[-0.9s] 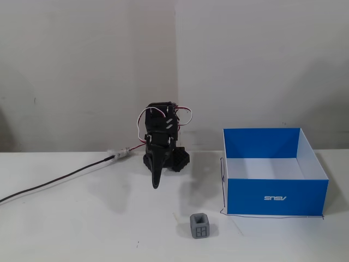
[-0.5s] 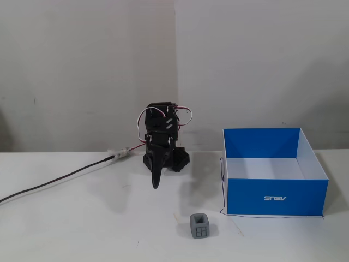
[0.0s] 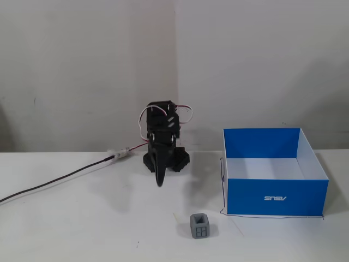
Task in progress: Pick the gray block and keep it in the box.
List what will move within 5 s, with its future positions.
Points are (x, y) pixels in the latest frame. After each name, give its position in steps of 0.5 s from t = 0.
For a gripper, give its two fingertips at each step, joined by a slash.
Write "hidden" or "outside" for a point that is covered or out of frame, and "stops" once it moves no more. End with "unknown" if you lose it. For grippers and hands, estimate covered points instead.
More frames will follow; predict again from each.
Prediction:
gray block: (200, 225) (200, 225) (200, 225) (200, 225) (198, 221) (194, 200) (234, 155) (268, 127) (271, 163) stops
gripper: (161, 184)/(161, 184) (179, 165)/(180, 162) (193, 193)/(197, 195) (195, 213)/(200, 224) (199, 224)/(202, 231) (196, 206)/(197, 210) (241, 138)/(247, 135) (270, 130)/(279, 125) (249, 130)/(250, 130) (179, 151)/(179, 151) (157, 165)/(157, 165)

